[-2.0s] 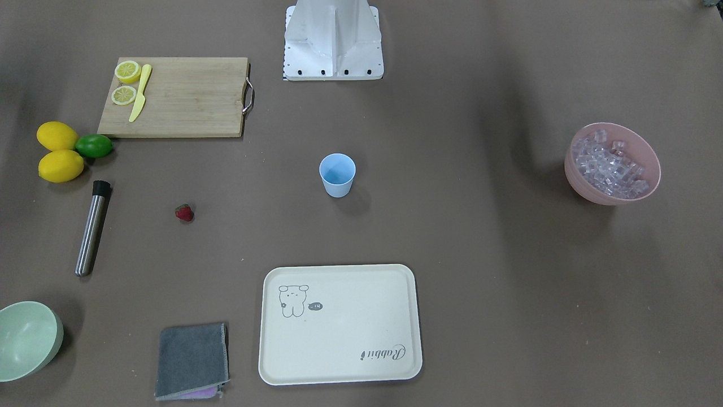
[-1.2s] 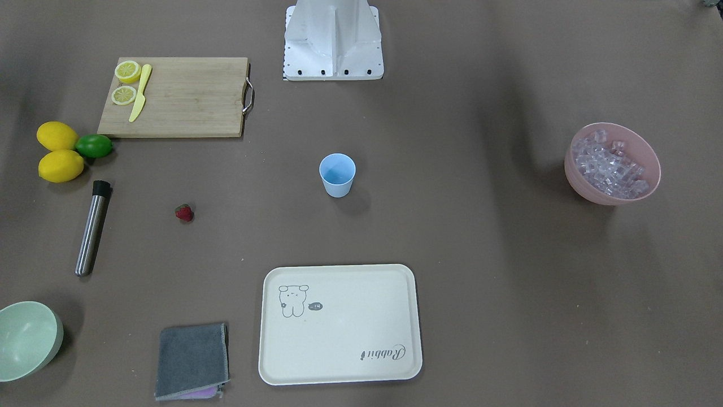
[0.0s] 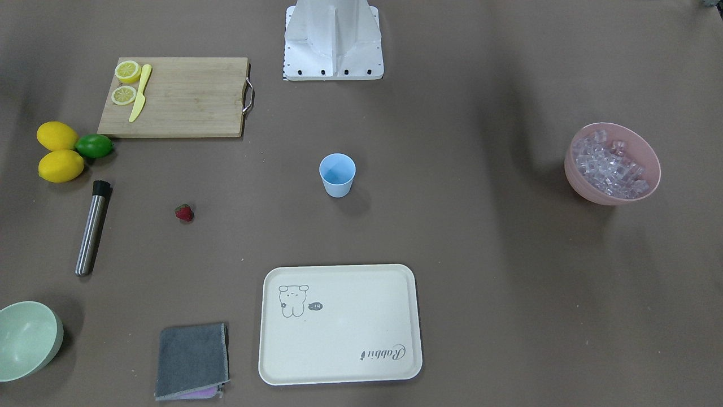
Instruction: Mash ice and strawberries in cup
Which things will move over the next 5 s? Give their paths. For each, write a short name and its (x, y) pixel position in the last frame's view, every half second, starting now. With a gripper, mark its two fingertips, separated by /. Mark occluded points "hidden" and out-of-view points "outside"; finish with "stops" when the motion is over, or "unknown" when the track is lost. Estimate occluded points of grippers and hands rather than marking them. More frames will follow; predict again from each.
robot's left gripper: outside outside outside outside/(714, 128) (693, 131)/(657, 132) (651, 134)/(619, 136) (631, 138)/(599, 140) (623, 140)/(594, 141) (619, 141)/(593, 142) (616, 142)/(594, 143) (608, 143)/(593, 144)

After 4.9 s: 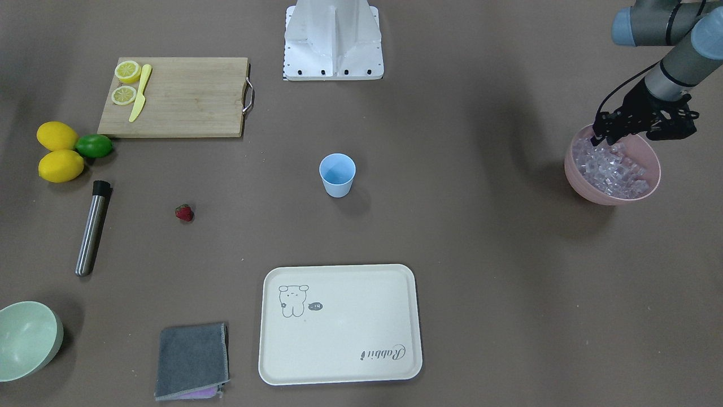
clear ice cube: (600, 139) (599, 140) (591, 148) (572, 167) (453, 165) (407, 168) (368, 171) (336, 174) (336, 177) (336, 181) (337, 183)
robot's left gripper: (608, 143)/(593, 144) (603, 144)/(595, 144) (600, 150)/(592, 149) (576, 171)/(566, 171) (465, 168)/(454, 167) (368, 169)/(358, 169) (344, 168)/(335, 168) (353, 172)/(328, 170) (434, 183)/(392, 174) (541, 178)/(496, 164) (610, 168)/(566, 152)

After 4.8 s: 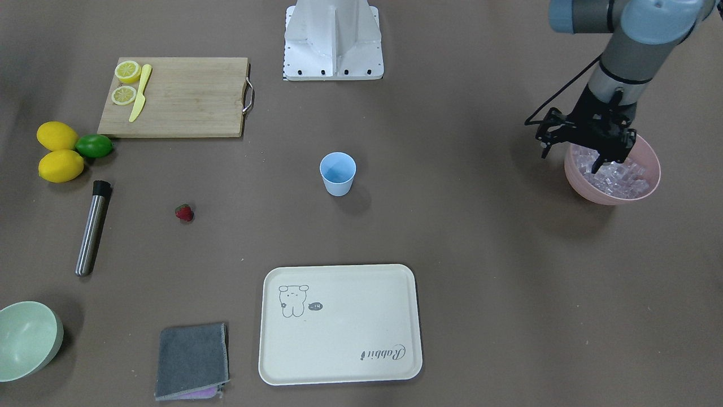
robot's left gripper: (587, 171)/(542, 157) (625, 176)/(585, 158) (623, 178)/(593, 163) (627, 175)/(599, 161) (627, 175)/(600, 163) (627, 175)/(601, 164) (624, 174)/(600, 165) (623, 174)/(600, 165) (618, 173)/(602, 167) (614, 172)/(604, 168) (612, 164)/(602, 159)

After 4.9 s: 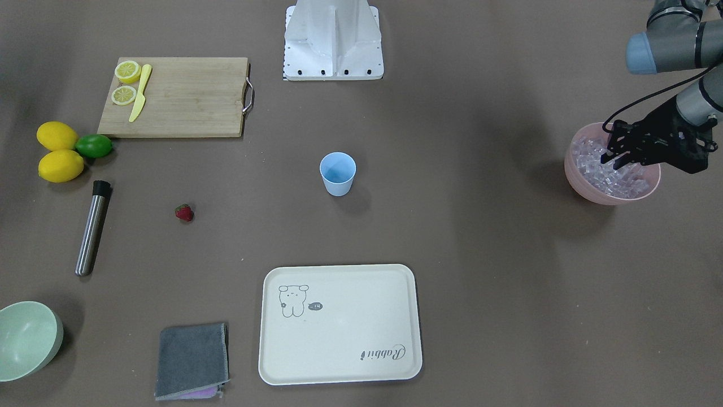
clear ice cube: (610, 164) (551, 158) (484, 161) (424, 168) (363, 175) (341, 177) stops
robot's left gripper: (612, 166)/(602, 161) (577, 159)/(566, 155) (450, 155)/(439, 152) (360, 153)/(348, 151) (341, 154)/(329, 152) (368, 162)/(333, 156) (468, 173)/(427, 162) (588, 161)/(546, 143) (636, 150)/(597, 129) (655, 156)/(621, 134) (644, 160)/(613, 139)

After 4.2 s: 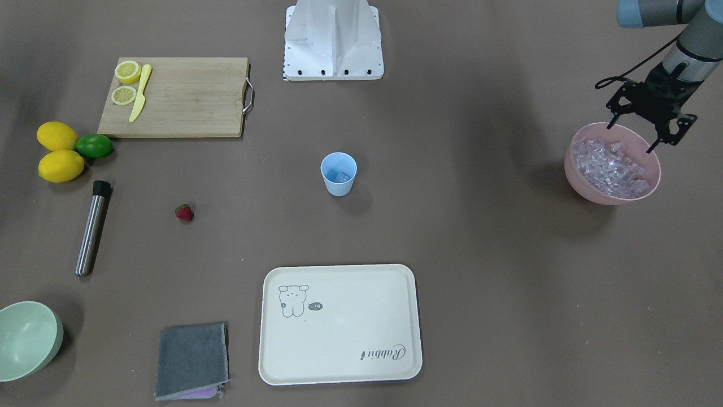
clear ice cube: (617, 148) (616, 148) (616, 147) (615, 147) (613, 147) (612, 144) (596, 141) (531, 150) (461, 154) (383, 151) (339, 154)
robot's left gripper: (647, 151)/(610, 129) (652, 159)/(620, 138) (642, 159)/(612, 138) (632, 159)/(605, 140) (624, 157)/(607, 145) (615, 147)/(607, 142) (615, 147)/(606, 141) (546, 162)/(537, 156) (421, 157)/(412, 152) (353, 153)/(344, 149) (341, 155)/(332, 151)

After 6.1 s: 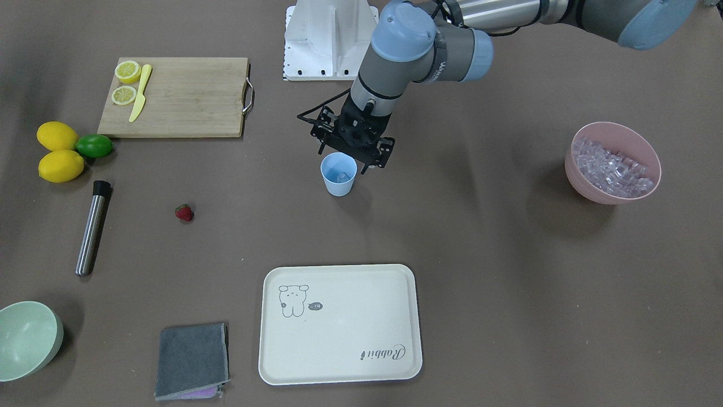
red strawberry: (184, 213) (184, 213) (184, 213) (184, 213) (193, 209) (206, 205) (219, 200) (282, 172) (325, 154) (332, 156) (336, 157)
robot's left gripper: (371, 174)/(332, 156) (457, 186)/(415, 168) (520, 180)/(477, 167) (578, 175)/(534, 165) (588, 174)/(544, 164) (590, 175)/(546, 165) (653, 181)/(604, 171) (684, 182)/(634, 173) stops
robot's right gripper: outside (47, 169)/(2, 178) (169, 185)/(125, 192) (203, 200)/(164, 207) (203, 208)/(176, 214) (195, 211)/(181, 214) (228, 199)/(213, 203) (311, 166)/(297, 169) (334, 152)/(320, 155) (339, 153)/(325, 155) (346, 160)/(331, 162)

